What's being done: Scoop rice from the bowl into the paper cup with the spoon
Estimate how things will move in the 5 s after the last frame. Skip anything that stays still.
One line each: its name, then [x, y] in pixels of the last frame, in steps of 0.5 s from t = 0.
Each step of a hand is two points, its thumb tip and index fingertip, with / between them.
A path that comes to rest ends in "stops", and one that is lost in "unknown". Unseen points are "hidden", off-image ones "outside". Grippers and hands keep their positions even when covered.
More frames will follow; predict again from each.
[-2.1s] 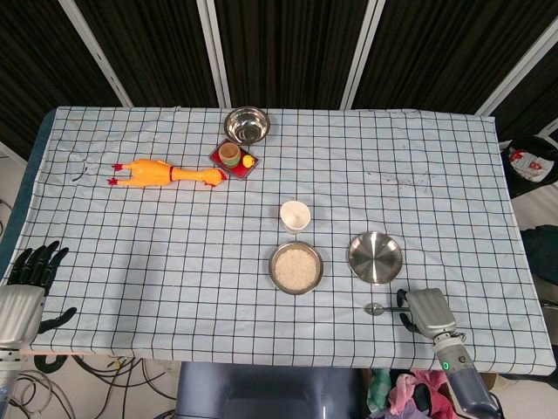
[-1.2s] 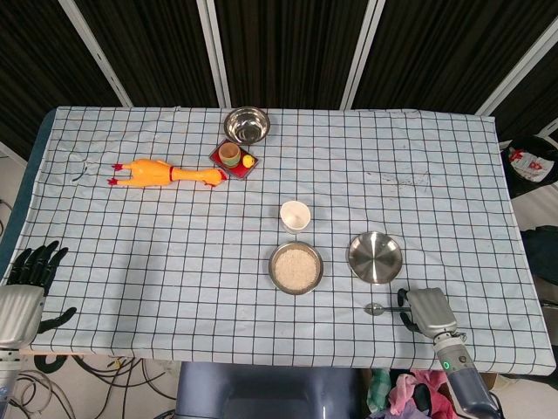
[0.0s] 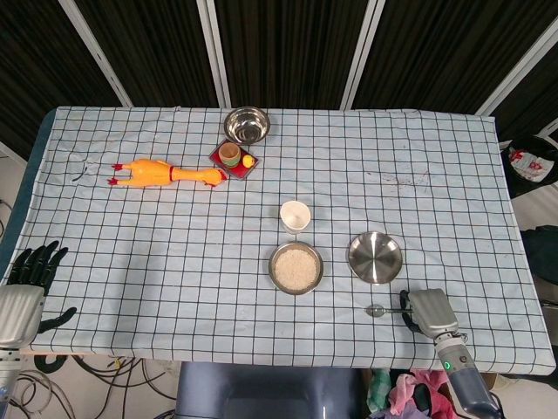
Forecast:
metal spoon: [396, 311] [395, 309] [388, 297] [364, 272] [328, 248] [316, 246] [310, 252] [312, 250] [314, 252] [316, 260] [322, 265]
left robot hand: [75, 310]/[66, 250] [75, 310]/[67, 250] [77, 310]/[68, 249] [79, 309]/[70, 249] [82, 310]/[72, 248] [84, 310]/[74, 247] [86, 312]/[77, 249] stops
right robot hand: [404, 313]/[404, 308] [403, 312]/[402, 306] [396, 300]/[395, 294] [373, 275]/[371, 268] [332, 251]/[330, 242] [313, 250]/[309, 242] [306, 258]/[300, 250] [310, 254]/[303, 246] [311, 257]/[305, 250] [314, 264]/[308, 258] [322, 269]/[318, 261]

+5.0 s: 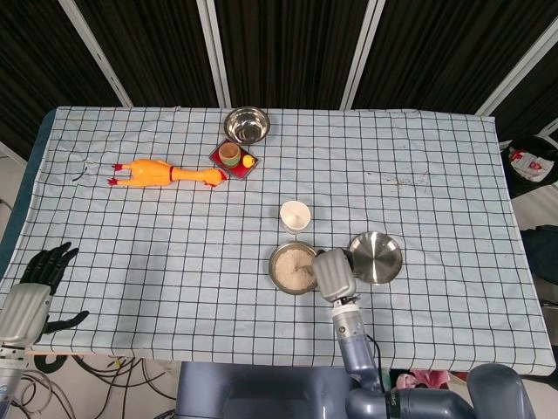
metal spoon: [322, 265] [324, 270] [322, 271] [319, 271] [316, 267] [312, 260] [311, 244] [318, 220] [327, 209] [323, 207] [314, 204]
right robot hand: [322, 269]/[318, 261] [325, 272]/[322, 263] [323, 272]/[320, 264] [322, 272]/[319, 263] [319, 268]/[316, 260] [315, 262]/[313, 254] [314, 245]/[312, 237] [319, 222]/[318, 214] [326, 211]/[324, 203] [321, 210]/[317, 202] [311, 208]/[306, 200]

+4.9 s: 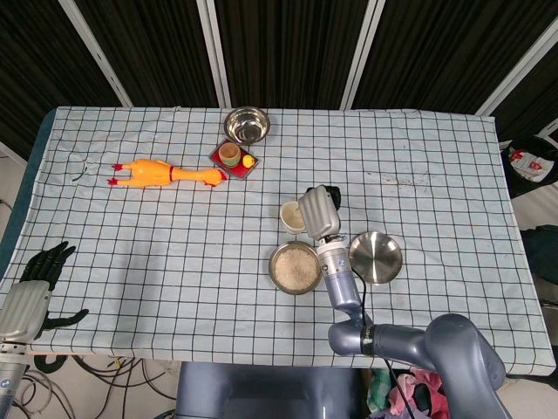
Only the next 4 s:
metal spoon: [316, 204] [306, 205] [307, 204] [321, 207] [375, 221] [404, 249] [395, 259] stops
right robot hand: [313, 208]/[310, 199] [302, 210]/[294, 203] [303, 209]/[295, 200] [317, 211]/[310, 201] [374, 224]/[372, 213] [405, 251]/[403, 241] [400, 262]/[399, 252] [398, 266]/[398, 245] [428, 285]/[424, 243]

